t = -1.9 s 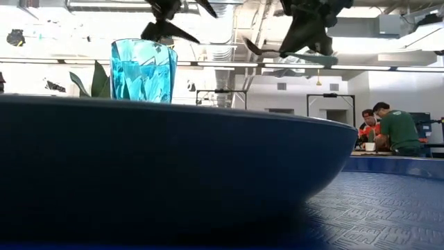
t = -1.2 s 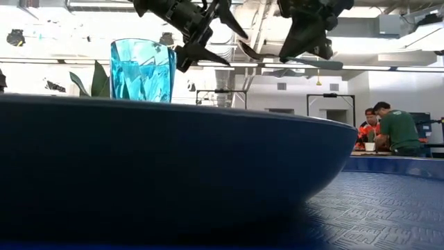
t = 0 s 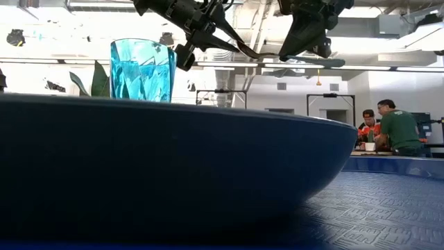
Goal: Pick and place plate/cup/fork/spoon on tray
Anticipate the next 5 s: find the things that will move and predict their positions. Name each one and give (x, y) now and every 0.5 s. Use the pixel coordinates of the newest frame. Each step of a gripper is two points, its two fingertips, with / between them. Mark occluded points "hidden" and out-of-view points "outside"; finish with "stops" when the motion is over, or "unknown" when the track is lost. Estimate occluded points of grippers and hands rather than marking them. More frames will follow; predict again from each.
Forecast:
spoon with teal handle: (291, 56) (294, 53) (293, 37) (304, 58) (331, 67) (363, 84) (368, 103) (373, 132) (367, 142) (377, 144) (394, 141)
robot's left gripper: (240, 52)/(243, 47) (242, 57)/(242, 57) (242, 42)/(242, 42) (253, 54)/(253, 54) (279, 57)/(279, 57) (297, 66)/(297, 66) (305, 70)/(305, 70) (305, 87)/(305, 87) (300, 87)/(300, 87) (310, 85)/(310, 85) (324, 98)/(324, 98)
robot's right gripper: (283, 55)/(283, 56) (285, 52)/(287, 58) outside/(335, 8) outside outside outside outside/(366, 4) outside/(368, 6) stops

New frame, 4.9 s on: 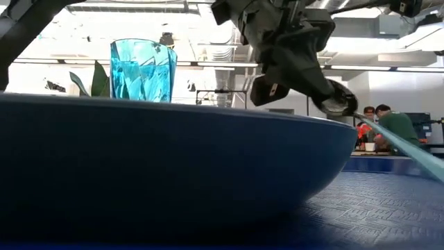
spoon with teal handle: (393, 139) (400, 149) (399, 154) (399, 159) (398, 165) (397, 177) (395, 186) stops
robot's left gripper: (323, 98)/(323, 98) (328, 114)/(328, 114) (327, 111)/(327, 111) (325, 116)/(329, 109) (324, 120)/(335, 103) (317, 127)/(334, 104) (286, 92)/(298, 69) (240, 45)/(249, 27) (220, 2)/outside (209, 4)/outside (207, 6)/outside
robot's right gripper: outside/(366, 6) outside/(368, 8) outside/(368, 8) outside/(368, 8) outside/(368, 9) outside/(365, 12) (326, 61)/(339, 66) (309, 109)/(323, 112) (294, 142)/(308, 144) (296, 161)/(310, 162) (307, 164)/(307, 164)

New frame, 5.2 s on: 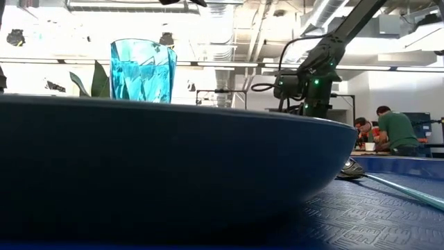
iridescent metal fork: hidden hidden (316, 69) (298, 67) (279, 68) (277, 68) (274, 70) (270, 61) (265, 52) (271, 51) (321, 78)
robot's left gripper: (207, 6)/outside (206, 18)/(219, 3) (244, 39)/(257, 20) (245, 54)/(258, 34) (243, 66)/(257, 48) (256, 71)/(263, 62) (265, 59)/(265, 59) (262, 62)/(265, 58) (263, 62)/(263, 62) (269, 42)/(270, 42) (318, 53)/(318, 53)
robot's right gripper: (310, 163)/(310, 163) (305, 121)/(305, 121) (309, 69)/(310, 70) (285, 65)/(286, 66) (271, 64)/(272, 65) (270, 62)/(270, 64) (270, 63)/(271, 64) (274, 65)/(275, 66) (276, 65)/(280, 70) outside/(322, 25) outside

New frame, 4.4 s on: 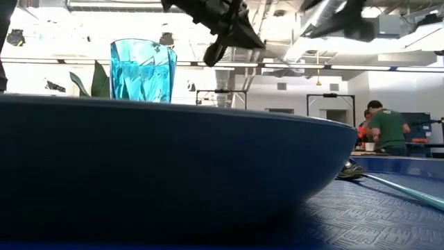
iridescent metal fork: (261, 45) (311, 72) (361, 99) (402, 122) (405, 129) (405, 130) (405, 136) (405, 143) (405, 153) (405, 164) (405, 174)
robot's left gripper: (264, 50)/(264, 50) (304, 50)/(304, 50) (368, 77)/(368, 77) (370, 99)/(370, 99) (375, 122)/(375, 122) (379, 116)/(379, 116) (376, 121)/(382, 113) (375, 124)/(389, 108) (375, 124)/(389, 109) (379, 121)/(394, 103) (368, 113)/(386, 87)
robot's right gripper: (299, 14)/(308, 40) outside outside/(351, 1) outside/(352, 2) outside/(352, 2) outside/(352, 3) outside/(352, 3) outside/(352, 3) outside/(353, 2) stops

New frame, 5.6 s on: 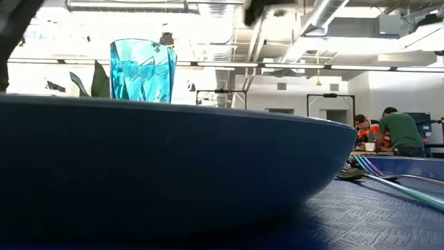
robot's left gripper: (300, 4)/outside outside outside (120, 29)/(112, 7) (124, 57)/(119, 37) (124, 57)/(119, 37) (123, 71)/(120, 52) stops
robot's right gripper: outside outside outside outside/(363, 6) (370, 1)/(354, 25) (355, 40)/(345, 59) (355, 50)/(345, 67) stops

